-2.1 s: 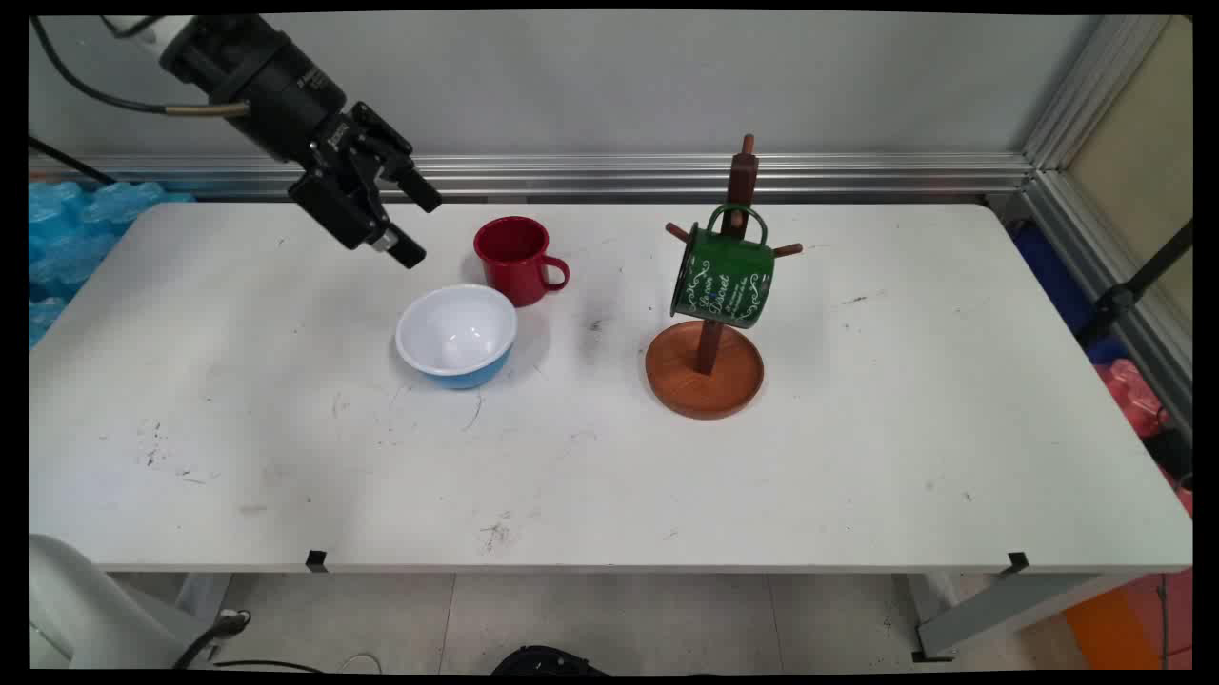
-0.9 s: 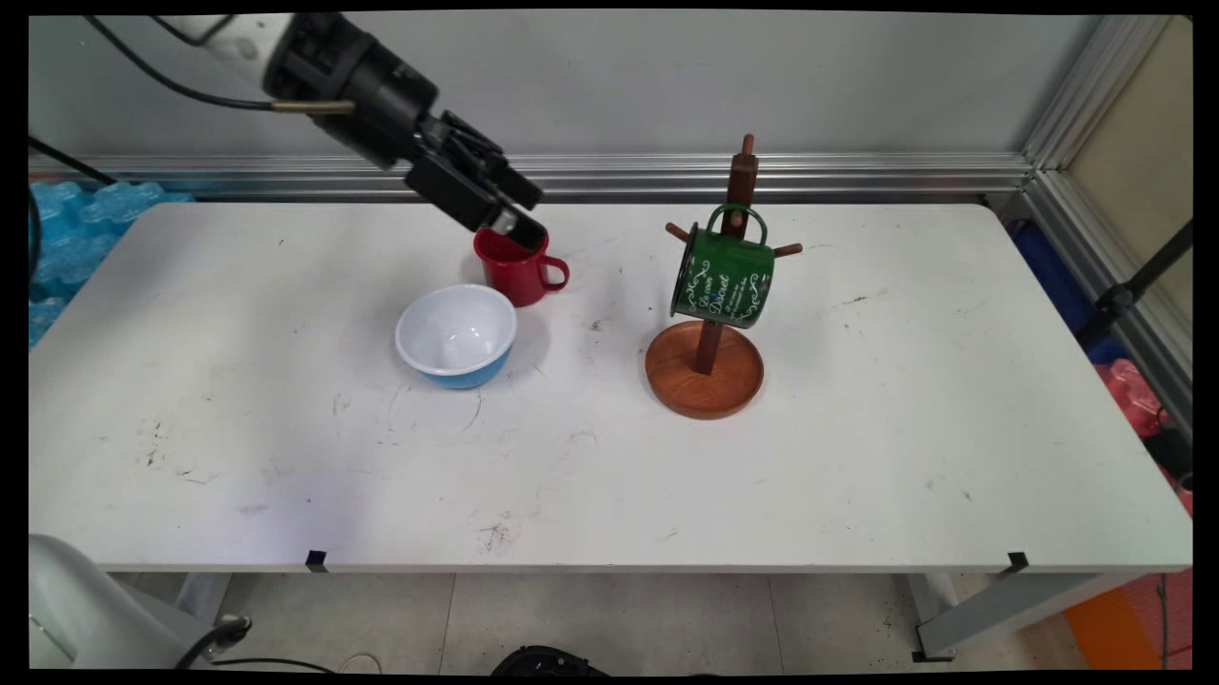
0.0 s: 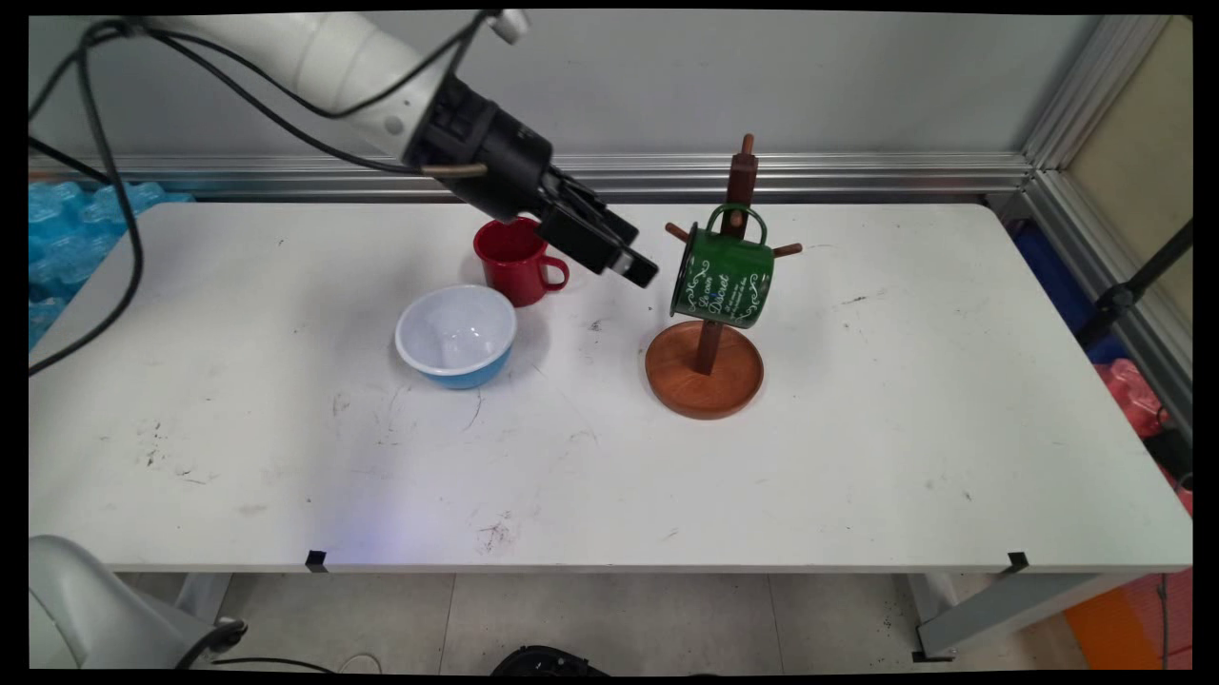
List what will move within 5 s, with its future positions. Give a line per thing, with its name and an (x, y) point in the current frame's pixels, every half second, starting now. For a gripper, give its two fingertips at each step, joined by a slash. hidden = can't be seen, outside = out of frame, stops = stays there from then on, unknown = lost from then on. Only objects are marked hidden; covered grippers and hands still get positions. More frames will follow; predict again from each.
green mug with white lettering: (724, 274) (725, 274) (725, 274) (728, 262) (732, 258) (735, 261) (734, 258) (736, 253) stops
black two-finger gripper: (651, 278)/(634, 238) (682, 294)/(662, 253) (709, 308)/(688, 268) (728, 306)/(712, 279) (737, 303)/(726, 286) (743, 304)/(735, 293) (744, 295)/(737, 285) (747, 286)/(740, 276) stops

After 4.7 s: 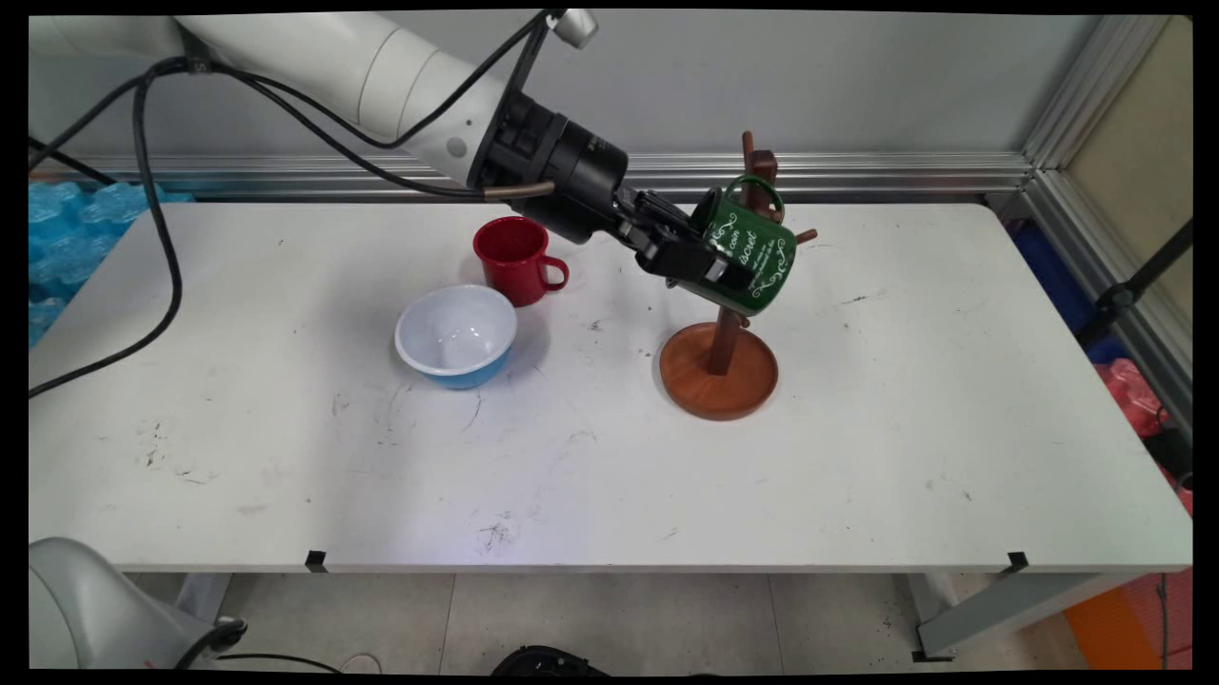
green mug with white lettering: (743, 249) (747, 254) (751, 259) (745, 265) (713, 262) (676, 256) (611, 259) (526, 269) (452, 283) (417, 315) (411, 347)
black two-finger gripper: (749, 282)/(743, 272) (751, 288)/(745, 278) (753, 294)/(748, 283) (740, 307)/(737, 295) (702, 309)/(701, 299) (660, 308)/(661, 299) (588, 309)/(592, 300) (500, 317)/(505, 309) (423, 331)/(430, 323) (389, 356)/(396, 349) (384, 388)/(391, 381)

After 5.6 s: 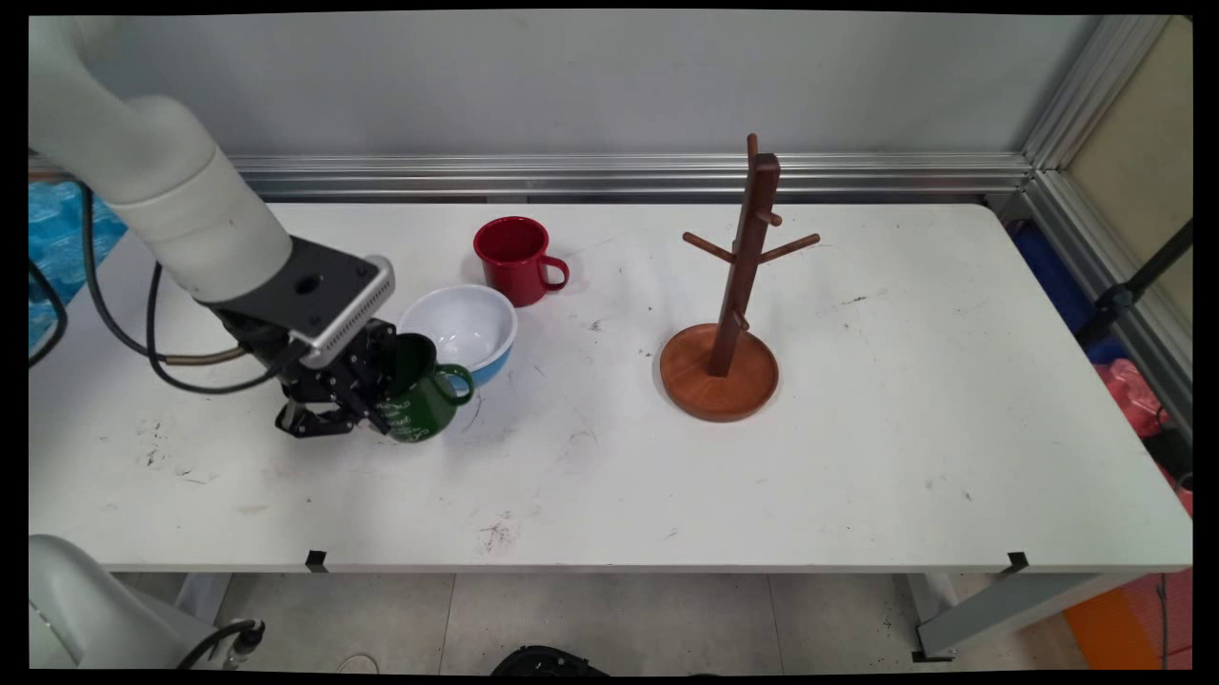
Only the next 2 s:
green mug with white lettering: (411, 386) (427, 408) (440, 424) stops
black two-finger gripper: (385, 428)/(392, 421) (399, 449)/(407, 441) (409, 462)/(417, 455) (413, 467)/(422, 456) (402, 472)/(442, 421)

